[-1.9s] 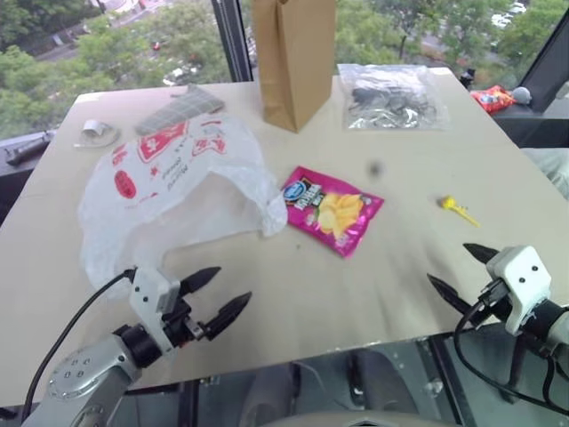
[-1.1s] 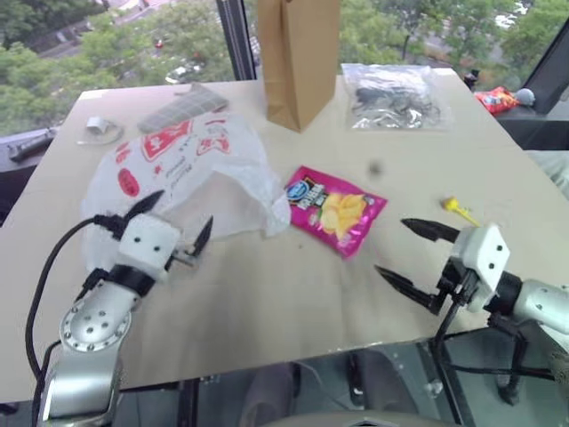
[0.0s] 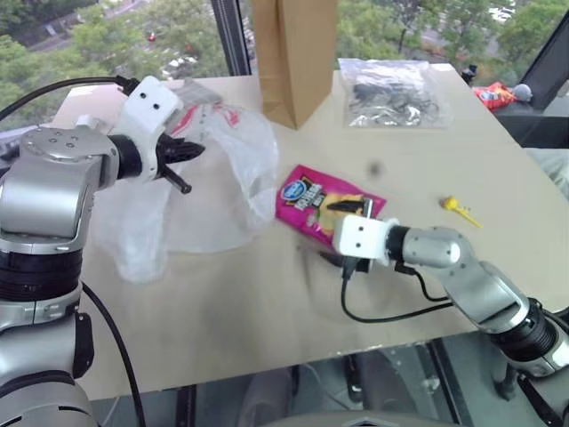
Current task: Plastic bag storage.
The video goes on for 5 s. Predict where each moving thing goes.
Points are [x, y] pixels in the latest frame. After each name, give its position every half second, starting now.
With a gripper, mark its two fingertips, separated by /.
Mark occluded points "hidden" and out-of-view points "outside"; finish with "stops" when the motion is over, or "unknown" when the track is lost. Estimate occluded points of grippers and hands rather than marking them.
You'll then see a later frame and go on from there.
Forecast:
white plastic bag with red print: [187, 185] [194, 181] [182, 183] [181, 179] [181, 174] [181, 170] [182, 165] [184, 171] [216, 172] [252, 157] [259, 164]
pink chip packet: [328, 208] [320, 197] [314, 197] [305, 197] [300, 209] [280, 227] [260, 245] [256, 252] [276, 260] [255, 270] [282, 234]
left gripper: [204, 147]/[205, 149] [204, 145]/[206, 149] [189, 167]/[193, 172] [177, 136]/[180, 140] [181, 129]/[184, 133] [175, 132]/[178, 135] [169, 134]/[172, 137] [165, 171]/[169, 174] [240, 135]/[242, 138] [276, 124]/[278, 127] [272, 145]/[273, 149]
right gripper: [326, 206]/[318, 253] [359, 188]/[352, 219] [357, 185]/[349, 215] [347, 180]/[340, 201] [336, 195]/[338, 202] [320, 198]/[324, 208] [304, 201]/[310, 214] [302, 209]/[309, 222] [325, 211]/[333, 225] [313, 209]/[321, 224] [327, 190]/[332, 202]

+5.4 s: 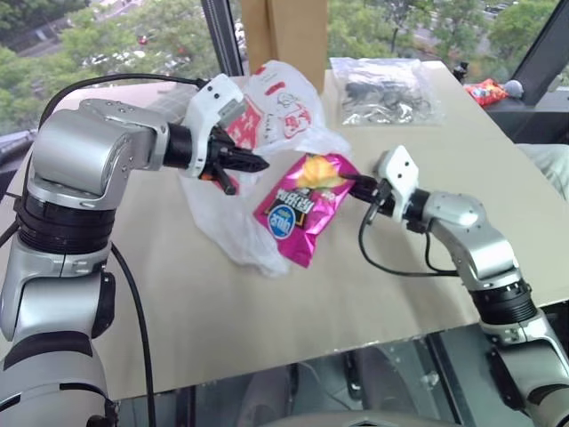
white plastic bag with red print: [264, 169] [263, 186] [250, 202] [251, 215] [290, 210] [315, 206] [315, 207] [303, 204] [293, 205] stops
pink chip packet: [304, 205] [286, 200] [262, 223] [251, 234] [279, 232] [296, 231] [297, 231] [297, 232] [305, 231] [310, 231] [311, 233]
yellow lollipop: hidden [457, 209] [457, 209] [457, 209] [457, 209] [457, 209] [433, 196] hidden hidden hidden hidden
left gripper: [269, 163]/[269, 166] [294, 178]/[294, 181] [283, 179]/[284, 181] [277, 176]/[277, 180] [304, 164]/[305, 167] [327, 153]/[328, 156] [330, 152]/[331, 155] [326, 146]/[327, 149] [313, 145]/[314, 148] [306, 146]/[308, 149] [308, 143]/[310, 146]
right gripper: [339, 175]/[341, 184] [313, 171]/[317, 187] [302, 175]/[308, 203] [331, 177]/[335, 211] [404, 181]/[390, 200] [455, 199]/[439, 206] [435, 199]/[430, 204] [359, 193]/[357, 198] [316, 182]/[319, 205] [348, 154]/[337, 185] [374, 136]/[357, 154]

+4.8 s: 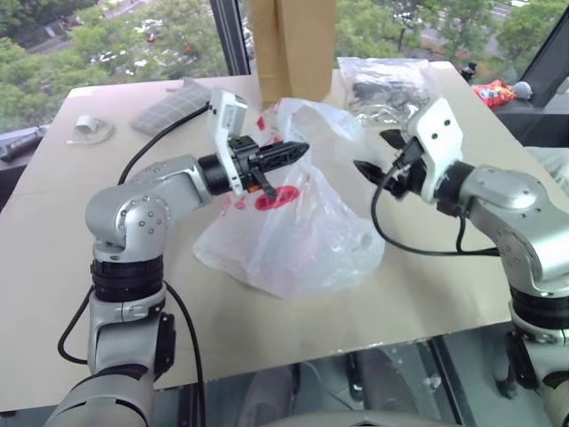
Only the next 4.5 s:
white plastic bag with red print: [296, 206] [297, 205] [319, 204] [369, 207] [360, 189] [362, 184] [365, 178] [370, 156] [386, 86] [397, 122]
pink chip packet: [311, 233] [311, 233] [323, 225] [345, 215] [346, 203] [349, 202] [352, 200] [356, 187] [389, 131] [410, 148]
left gripper: [308, 144]/[309, 147] [309, 141]/[311, 144] [299, 187]/[310, 209] [286, 239]/[291, 268] [271, 154]/[293, 176] [317, 188]/[331, 203] [363, 221]/[370, 230] [381, 186]/[382, 190] [322, 25]/[324, 26] [320, 87]/[322, 89]
right gripper: [380, 133]/[353, 161] [365, 141]/[363, 143] [397, 132]/[395, 136] [455, 167]/[452, 170] [431, 182]/[429, 186] [429, 181]/[426, 185] [427, 180]/[424, 184] [442, 149]/[439, 153] outside [439, 185]/[436, 189]

